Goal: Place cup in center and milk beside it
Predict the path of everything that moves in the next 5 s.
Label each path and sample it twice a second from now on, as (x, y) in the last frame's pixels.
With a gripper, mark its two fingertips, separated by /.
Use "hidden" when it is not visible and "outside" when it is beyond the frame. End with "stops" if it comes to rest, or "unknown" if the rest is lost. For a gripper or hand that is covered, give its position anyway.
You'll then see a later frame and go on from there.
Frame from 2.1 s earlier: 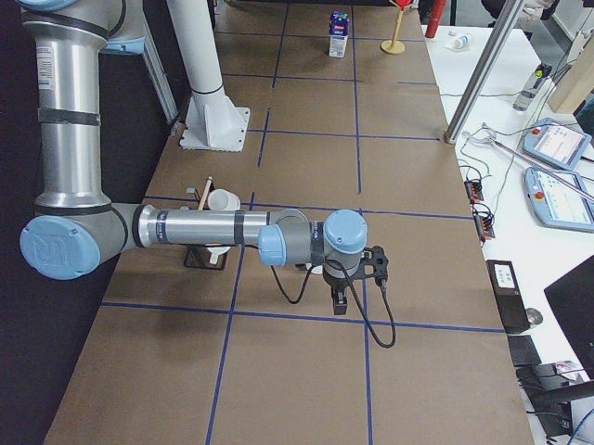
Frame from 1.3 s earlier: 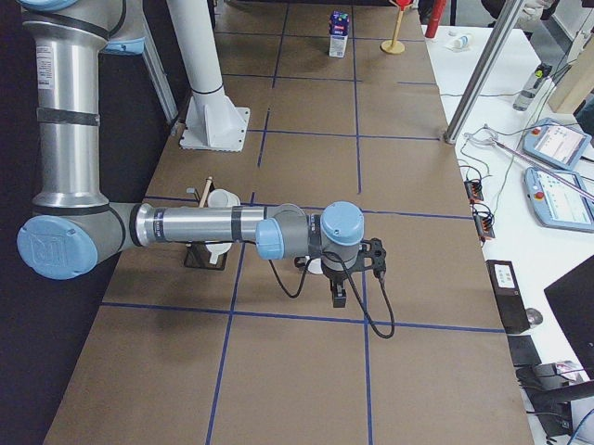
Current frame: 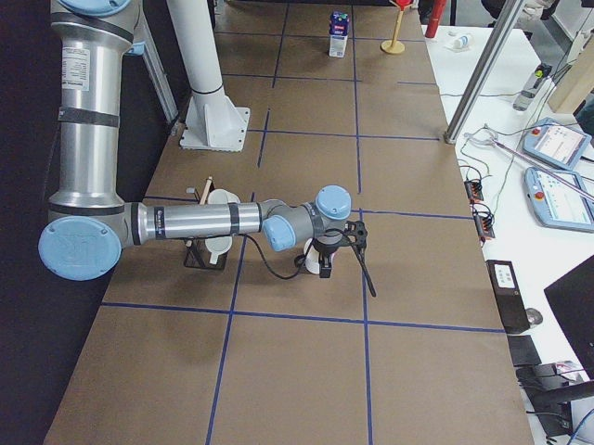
white cup: (316, 259) (316, 259) (316, 259) (321, 221) (326, 174) (329, 156) (333, 138) hidden hidden hidden hidden
right gripper: (325, 277)/(326, 272) (323, 275)/(325, 269) (322, 273)/(323, 266) (323, 232)/(325, 225) (326, 181)/(328, 175) (328, 160)/(330, 155) (330, 140)/(332, 135) (332, 140)/(335, 136) (335, 158)/(337, 153) (337, 170)/(339, 165) (338, 171)/(339, 167)

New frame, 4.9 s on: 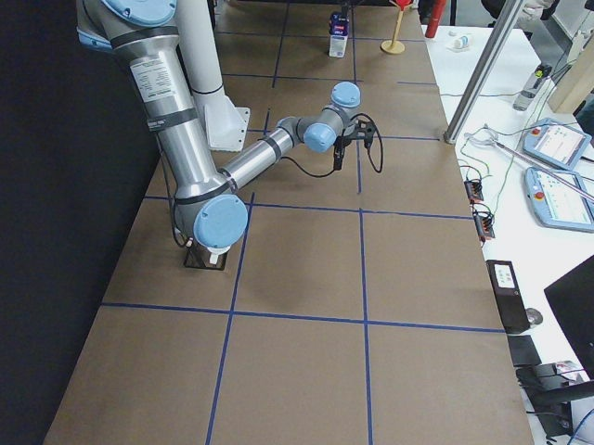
blue and white milk carton: (339, 34) (337, 51) (335, 67) (332, 83) (328, 99) (330, 103) stops
right gripper: (337, 171)/(339, 166) (340, 174)/(342, 169) (343, 176)/(345, 172) (344, 183)/(346, 179) (344, 194)/(346, 190) (344, 197)/(346, 193) (349, 219)/(350, 214) (356, 250)/(357, 245) (361, 280)/(361, 275) (356, 307)/(357, 301) (353, 318)/(355, 312)
left gripper: (343, 19)/(343, 15) (342, 34)/(342, 30) (340, 49)/(340, 45) (337, 65)/(337, 61) (333, 82)/(333, 77) (334, 87)/(334, 82) outside outside outside outside outside

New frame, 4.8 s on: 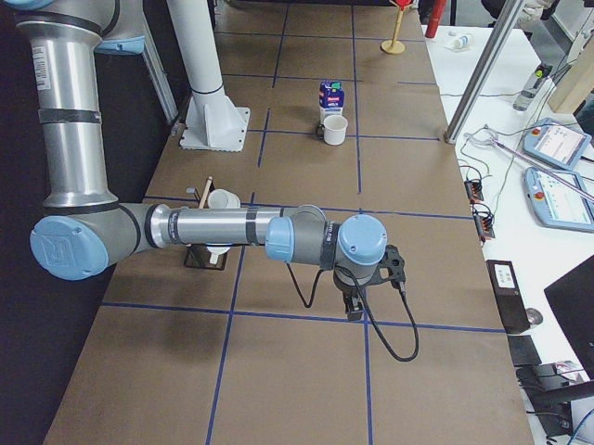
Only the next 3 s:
right gripper: (354, 321)/(355, 315) (352, 315)/(354, 309) (350, 309)/(352, 303) (349, 304)/(351, 298) stops

